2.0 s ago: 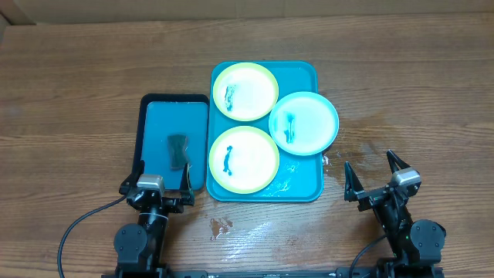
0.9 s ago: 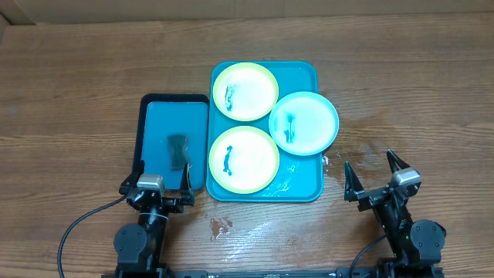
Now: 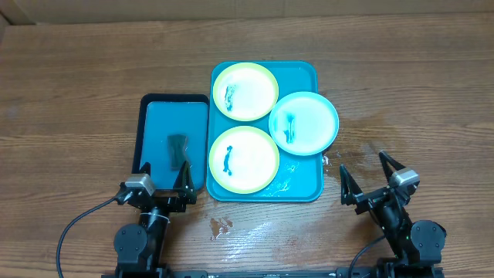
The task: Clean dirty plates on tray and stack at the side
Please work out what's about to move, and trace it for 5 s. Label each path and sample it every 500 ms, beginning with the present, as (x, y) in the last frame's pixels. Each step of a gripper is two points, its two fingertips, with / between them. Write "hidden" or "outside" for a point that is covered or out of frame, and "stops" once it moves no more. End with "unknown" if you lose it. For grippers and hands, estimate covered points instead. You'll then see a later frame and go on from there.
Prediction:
dark sponge: (178, 151) (178, 151) (178, 151) (178, 151) (178, 151) (178, 151) (178, 151) (176, 151) (174, 151) (180, 165) (183, 163)
robot's left gripper: (150, 164)/(185, 162) (181, 164)/(210, 174) (176, 169)/(209, 179) (170, 171)/(207, 166) (141, 168)/(183, 159) (161, 156)/(187, 149) (179, 161)/(179, 161) (173, 146)/(173, 146) (170, 152)/(175, 151) (161, 142)/(184, 136) (175, 167)/(188, 164)
robot's right gripper: (341, 166)/(378, 153) (327, 182)/(351, 161) (345, 177)/(380, 160) (330, 153)/(360, 150) (281, 163)/(317, 163) (278, 166)/(312, 170) (277, 162)/(305, 166) (266, 166)/(284, 169) (271, 166)/(288, 170) (272, 167)/(294, 170) (271, 167)/(295, 170)

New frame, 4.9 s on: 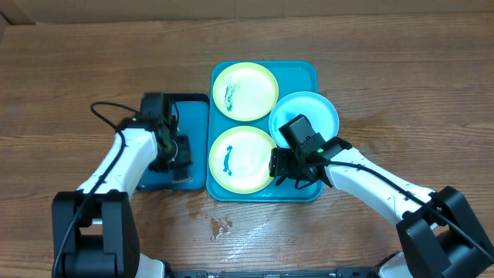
dark sponge: (181, 165) (195, 155) (209, 144) (218, 142) (220, 152) (225, 156) (245, 165) (232, 169) (224, 155) stops
robot's left gripper: (172, 163)/(188, 159) (179, 167)/(179, 167) (183, 129)/(183, 129) (240, 150)/(240, 150) (230, 160)/(230, 160) (224, 152)/(224, 152) (250, 165)/(250, 165) (230, 172)/(230, 172) (214, 153)/(214, 153) (236, 142)/(237, 142) (260, 158)/(260, 158)
robot's right gripper: (271, 167)/(295, 170) (273, 166)/(292, 169) (272, 163)/(280, 164) stops

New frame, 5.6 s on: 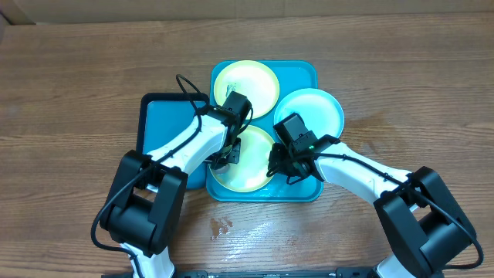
yellow plate: (242, 158) (245, 156) (245, 157) (242, 158) (239, 153) (235, 144) (231, 134) (212, 128) (183, 124) (167, 122) (165, 112)
dark sponge: (222, 162) (257, 170) (235, 169) (229, 141) (218, 135) (205, 143) (192, 151) hidden hidden hidden hidden
robot's left gripper: (216, 157)/(217, 157) (261, 171)/(261, 171) (231, 174)/(231, 174) (213, 143)/(214, 143) (200, 125)/(200, 125) (181, 151)/(183, 150) (149, 134)/(188, 122) (107, 144)/(153, 124) (101, 163)/(149, 143) (66, 175)/(113, 141) (28, 205)/(75, 159)
robot's right gripper: (278, 165)/(278, 165) (278, 165)/(278, 165) (278, 165)/(278, 165) (277, 166)/(277, 166) (277, 166)/(277, 166) (277, 166)/(277, 166) (280, 157)/(280, 157) (236, 110)/(236, 110) (214, 116)/(214, 116) (207, 117)/(207, 117) (202, 108)/(202, 108)

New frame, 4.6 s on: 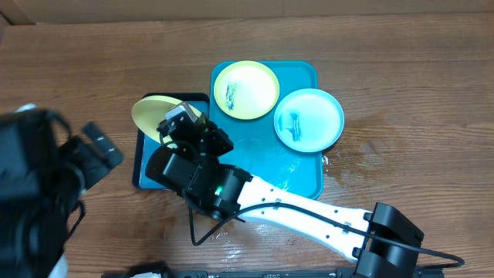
yellow plate: (168, 122) (165, 110) (167, 104) (165, 102) (183, 95) (242, 77) (301, 59) (365, 95) (382, 146) (366, 156) (364, 155)
robot's left gripper: (54, 178)/(100, 140) (28, 205)/(75, 159) stops
robot's right gripper: (206, 117)/(206, 117) (203, 106)/(203, 106) (204, 105)/(204, 105) (203, 103)/(203, 103) (197, 107)/(197, 107) (200, 105)/(201, 105) (270, 71)/(270, 71) (427, 127)/(427, 127) (405, 184)/(405, 185) (379, 165)/(396, 176) (345, 105)/(366, 112)

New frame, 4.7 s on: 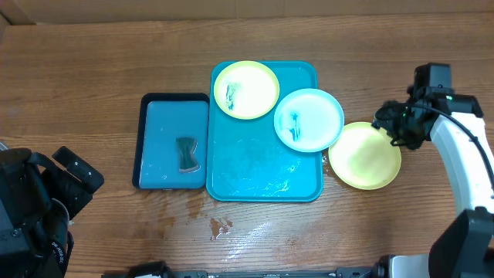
light blue plate: (309, 120) (309, 120) (313, 116) (293, 134) (263, 154) (253, 159) stops
robot's left gripper: (28, 205)/(74, 159) (28, 205)/(74, 159) (28, 205)/(74, 159) (28, 205)/(74, 159) (28, 205)/(74, 159) (39, 197)/(82, 151) (133, 181)/(156, 169) (173, 165)/(191, 160) (180, 164)/(188, 162) (180, 158)/(180, 158) (177, 160)/(177, 160)
robot's right gripper: (372, 121)/(393, 133) (328, 114)/(349, 118) (348, 127)/(348, 127) (337, 130)/(337, 130) (289, 158)/(290, 158) (291, 134)/(304, 136) (296, 137)/(312, 139) (297, 139)/(314, 141) (297, 141)/(314, 143) (313, 132)/(332, 137) (295, 144)/(313, 147)

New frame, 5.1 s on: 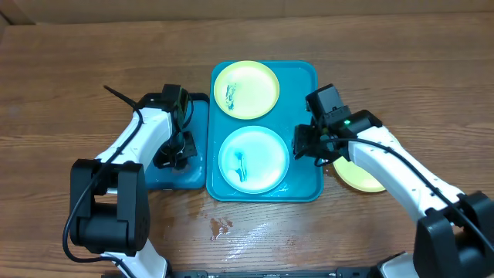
dark sponge: (180, 158) (201, 134) (226, 129) (250, 152) (251, 145) (261, 147) (242, 146) (229, 152) (240, 160) (256, 169) (261, 178)
robot's left gripper: (177, 164)/(177, 164) (183, 129)/(184, 129) (243, 131)/(244, 131) (244, 162)/(244, 162) (229, 155)/(229, 155) (273, 152)/(273, 152) (249, 152)/(249, 151) (221, 157)/(222, 157) (256, 175)/(257, 175) (270, 179)/(270, 179) (265, 192)/(265, 192)
robot's right gripper: (293, 146)/(311, 148) (289, 160)/(294, 160) (289, 158)/(290, 158) (289, 159)/(289, 159) (288, 160)/(288, 160) (288, 161)/(288, 161) (288, 161)/(288, 161) (286, 162)/(286, 162) (290, 162)/(290, 162) stops

